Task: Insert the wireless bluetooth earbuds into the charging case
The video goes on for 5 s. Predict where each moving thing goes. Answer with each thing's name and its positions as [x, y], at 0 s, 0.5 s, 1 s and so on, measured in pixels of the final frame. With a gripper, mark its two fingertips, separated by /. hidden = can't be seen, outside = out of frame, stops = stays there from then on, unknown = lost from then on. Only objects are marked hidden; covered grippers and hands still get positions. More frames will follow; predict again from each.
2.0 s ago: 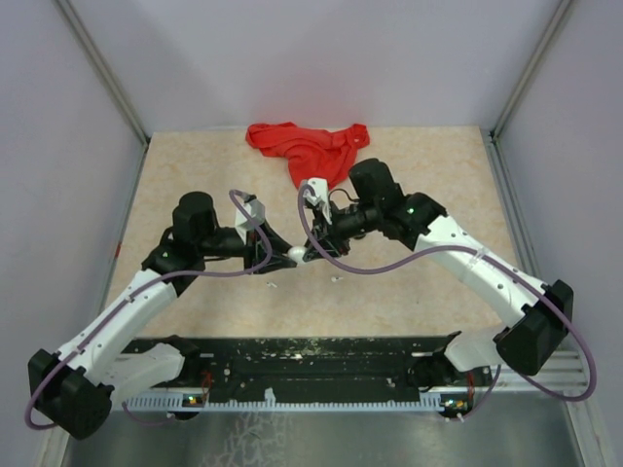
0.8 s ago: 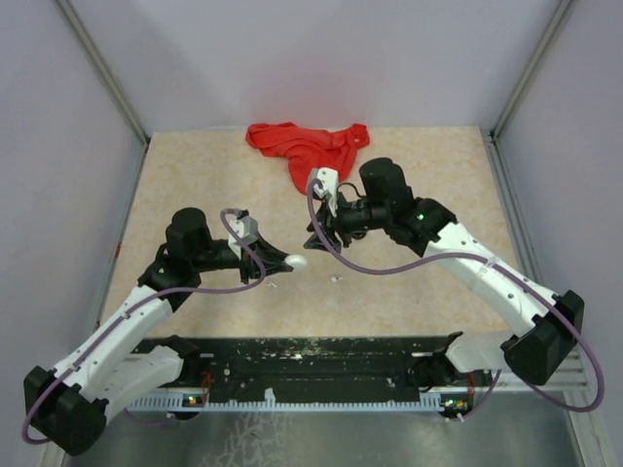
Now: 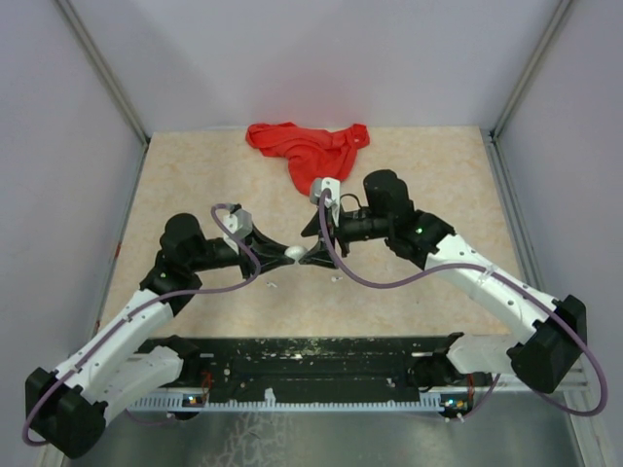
robot's left gripper: [293, 255]/[294, 258] [293, 260]/[294, 263] [293, 263]/[293, 266] [293, 258]/[293, 261] [293, 257]/[293, 260] [293, 259]/[293, 263] [295, 257]/[296, 269] [296, 260]/[296, 275] [295, 261]/[295, 271] [295, 265]/[295, 267] [286, 256]/[286, 256]
robot's right gripper: [299, 260]/[301, 235] [300, 257]/[303, 234] [303, 251]/[308, 229] [306, 247]/[312, 224] [300, 248]/[304, 229] [299, 248]/[300, 242] [304, 243]/[304, 239] [302, 248]/[303, 244] [303, 250]/[303, 246] [301, 252]/[301, 247] [306, 250]/[314, 228]

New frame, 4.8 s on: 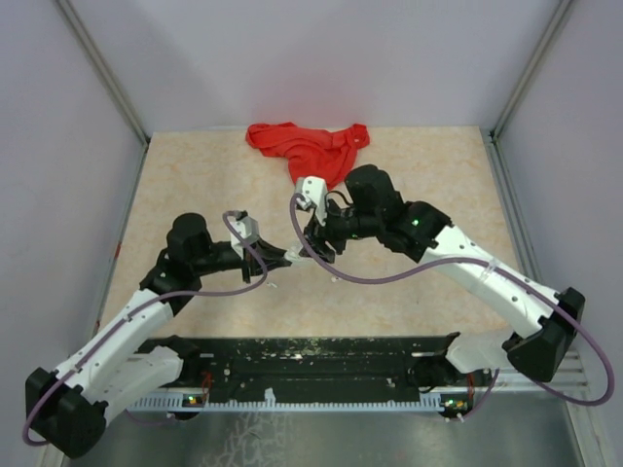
white charging case: [295, 255] [276, 237] [257, 219] [239, 209] [236, 206] [241, 209] [252, 215] [268, 223] [287, 230] stops
white earbud: [337, 278] hidden hidden hidden hidden hidden hidden hidden [311, 219] [303, 221] [297, 223]
robot's left gripper: [290, 260]/[290, 260] [275, 245]/[275, 245] [257, 228]/[257, 228] [237, 217]/[237, 217] [236, 216]/[236, 216] [237, 217]/[237, 217] [251, 224]/[251, 224] [268, 232]/[268, 232] [290, 240]/[290, 240] stops
robot's right gripper: [300, 253]/[304, 232] [326, 260]/[341, 242] [339, 282]/[351, 270] [327, 277]/[334, 269] [333, 285]/[339, 278] [333, 284]/[338, 278] [332, 276]/[335, 273] [320, 230]/[323, 227] [311, 220]/[314, 218] [300, 225]/[303, 222] [295, 224]/[298, 221]

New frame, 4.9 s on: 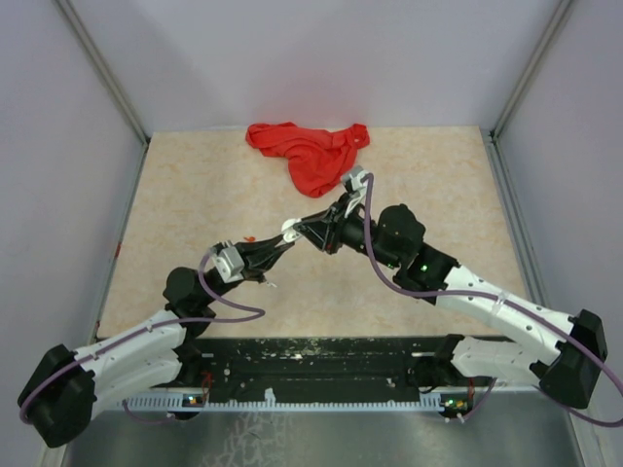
white charging case: [291, 230] [290, 228] [290, 229] [291, 233] [294, 237] [297, 239] [295, 236] [290, 230] [285, 225] [269, 218] [249, 224]
robot's left gripper: [292, 239]/[292, 239] [291, 236]/[291, 236] [291, 237]/[291, 237] [291, 240]/[291, 240] [294, 246]/[294, 246] [297, 250]/[297, 250] [295, 244]/[295, 244] [295, 238]/[295, 238] [292, 231]/[292, 231] [270, 225]/[270, 225] [249, 232]/[249, 232]
robot's right gripper: [295, 223]/[299, 221] [290, 228]/[294, 225] [288, 231]/[296, 224] [295, 231]/[306, 222] [295, 242]/[303, 233] [300, 244]/[305, 238] [298, 235]/[302, 233] [297, 228]/[301, 227] [296, 224]/[306, 222] [310, 220]/[327, 212] [292, 267]/[304, 255]

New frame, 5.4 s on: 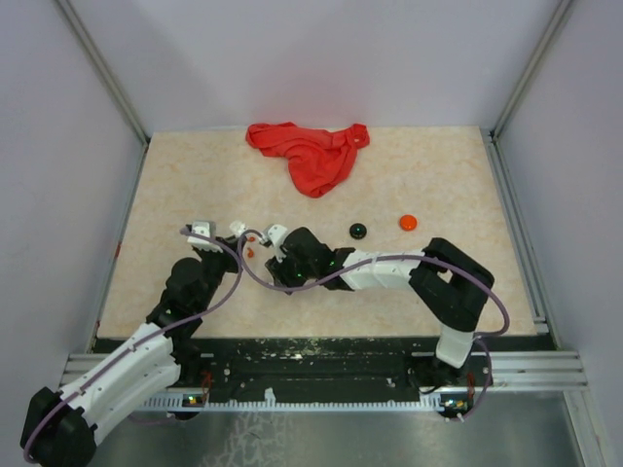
white charging case: [237, 229] [237, 228] [242, 231] [252, 233] [249, 232] [245, 231] [251, 233] [264, 234] [268, 237] stops
robot's left gripper: [242, 236]/[242, 236] [241, 236]/[241, 236] [247, 239]/[247, 239] [258, 242]/[258, 242] [249, 238]/[249, 238] [246, 238]/[246, 238] [252, 239]/[252, 239] [265, 243]/[265, 243] [269, 245]/[269, 245] stops
robot's right gripper: [275, 285]/[283, 275] [266, 288]/[274, 278] [278, 281]/[281, 278] [328, 274]/[331, 271] [345, 271]/[350, 267] [333, 276]/[341, 269] [352, 259]/[360, 256] [352, 271]/[357, 270] [349, 273]/[352, 272] stops

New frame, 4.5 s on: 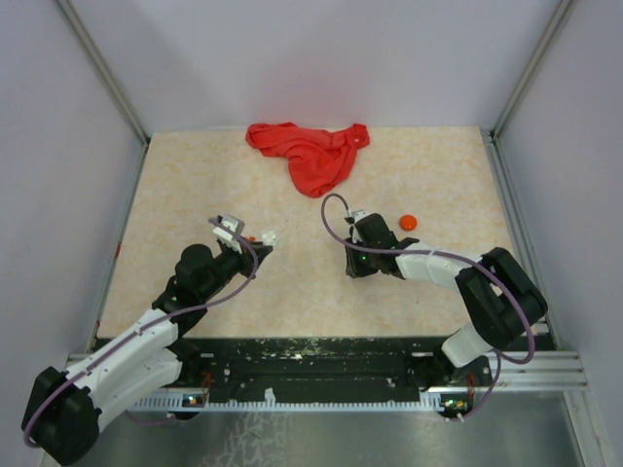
white charging case: [269, 237] [273, 240] [276, 243] [284, 244] [295, 244] hidden [281, 254] [282, 254] [284, 257] [287, 260] [288, 263]
robot's left gripper: [270, 246]/[270, 246] [273, 248]/[273, 248] [277, 251]/[277, 251] [282, 251]/[282, 251] [295, 250]/[295, 250] [308, 250]/[308, 250] [311, 248]/[311, 248] stops
robot's right gripper: [347, 272]/[353, 270] [346, 270]/[352, 267] [345, 268]/[351, 265] [349, 268]/[353, 266] [327, 233]/[331, 229] [315, 226]/[319, 223] [308, 232]/[312, 228] [311, 231]/[315, 227] [311, 231]/[315, 227] [310, 233]/[314, 229] [310, 237]/[314, 233]

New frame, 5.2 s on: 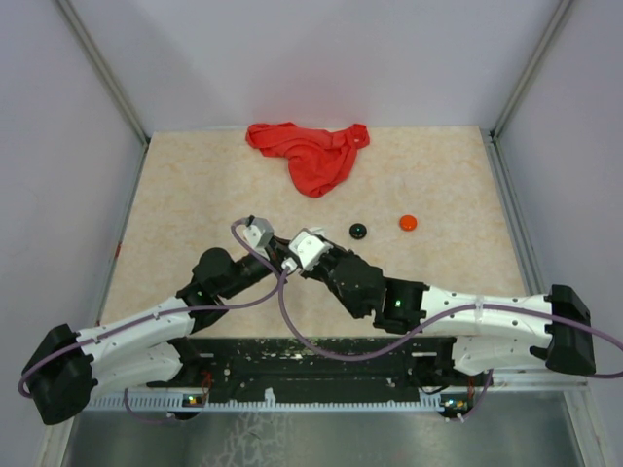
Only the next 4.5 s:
white charging case: [289, 265] [293, 254] [311, 251] [314, 268] [314, 272] [314, 273] [317, 273] [321, 269] [325, 264] [343, 253]
robot's left gripper: [314, 245]/[314, 245] [311, 248]/[311, 248] [308, 258]/[308, 258] [312, 276]/[312, 276] [313, 278]/[313, 278] [310, 275]/[310, 275] [313, 275]/[313, 275] [316, 277]/[316, 277] [312, 264]/[314, 275] [270, 237]/[283, 249]
robot's right gripper: [308, 240]/[313, 235] [301, 244]/[316, 228] [318, 235]/[336, 215] [310, 268]/[318, 245] [313, 282]/[316, 261] [318, 276]/[322, 254] [322, 286]/[324, 267] [320, 281]/[320, 272] [320, 278]/[320, 270] [343, 252]/[347, 248]

